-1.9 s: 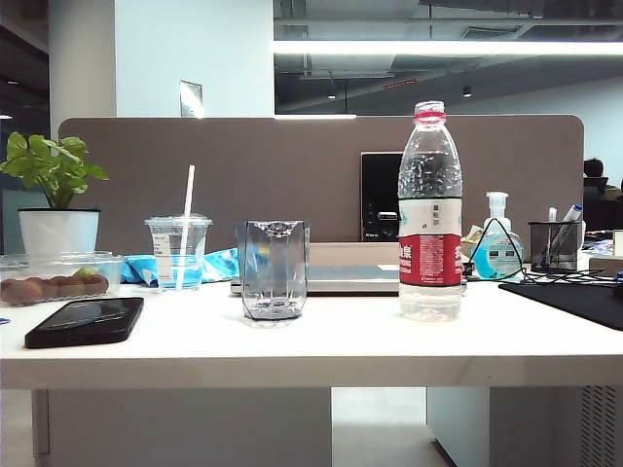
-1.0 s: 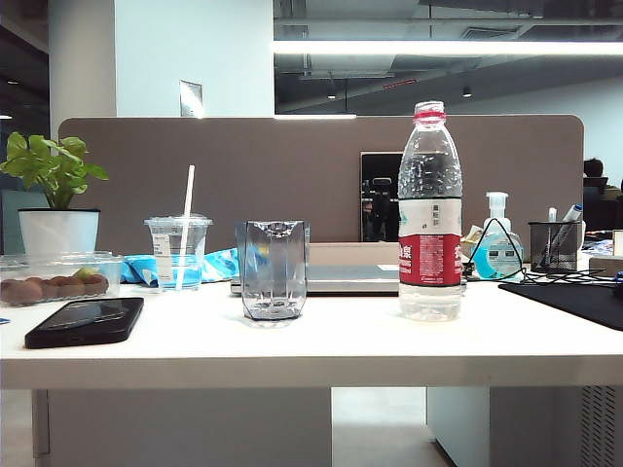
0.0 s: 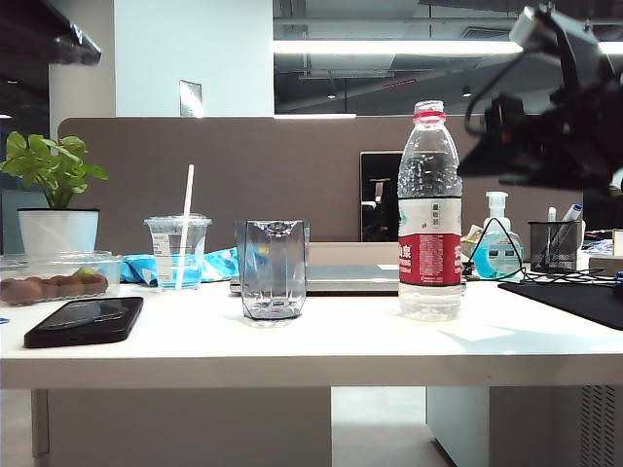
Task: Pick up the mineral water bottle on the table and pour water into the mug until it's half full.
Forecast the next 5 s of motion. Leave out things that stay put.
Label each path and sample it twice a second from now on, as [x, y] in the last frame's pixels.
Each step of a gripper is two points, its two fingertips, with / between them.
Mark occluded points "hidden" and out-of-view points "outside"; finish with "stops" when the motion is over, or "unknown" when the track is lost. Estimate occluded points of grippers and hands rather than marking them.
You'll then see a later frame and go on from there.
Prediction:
clear water bottle with red label: [430, 214] [430, 214] [430, 214] [432, 214] [433, 214] [429, 205] [409, 174] [385, 180] [392, 197] [385, 198] [379, 186]
robot's left gripper: [93, 56]/[93, 56] [84, 72]/[84, 72] [81, 73]/[81, 73] [76, 78]/[77, 78] stops
robot's right gripper: [466, 171]/[510, 177] [439, 230]/[503, 234] [403, 230]/[459, 234] [392, 233]/[446, 237] [401, 238]/[437, 239] [406, 237]/[433, 234] [390, 196]/[414, 187] [382, 216]/[396, 195] [397, 231]/[404, 206] [393, 231]/[394, 202] [388, 213]/[387, 186]

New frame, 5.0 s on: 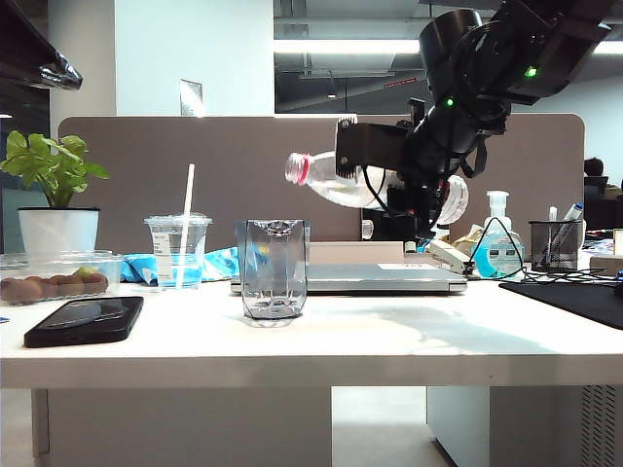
clear water bottle with red label: [379, 185] [380, 195] [387, 195] [384, 185] [379, 179] [376, 183] [367, 192] [383, 205] [387, 213] stops
robot's left gripper: [74, 81]/[74, 81] [74, 81]/[74, 81] [72, 89]/[72, 89] [71, 93]/[71, 93] [70, 93]/[70, 93] [70, 94]/[70, 94] [70, 94]/[70, 94] [71, 94]/[71, 94] [75, 78]/[75, 78] outside outside
robot's right gripper: [388, 212]/[388, 185] [394, 219]/[389, 191] [403, 217]/[395, 189] [401, 205]/[392, 177] [392, 195]/[383, 167] [393, 212]/[389, 184] [362, 225]/[379, 207] [361, 225]/[390, 224] [346, 237]/[404, 239] [389, 202]/[454, 204] [477, 137]/[481, 138]

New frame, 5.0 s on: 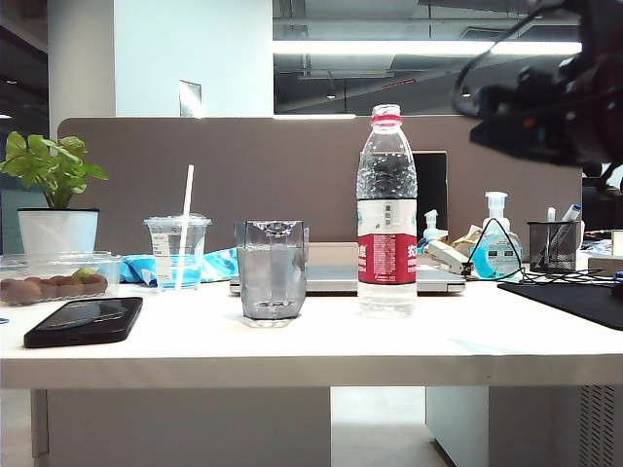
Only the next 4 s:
robot's right gripper: [478, 135]/[482, 136] [490, 121]/[491, 121] [598, 113]/[600, 113] outside outside outside stops

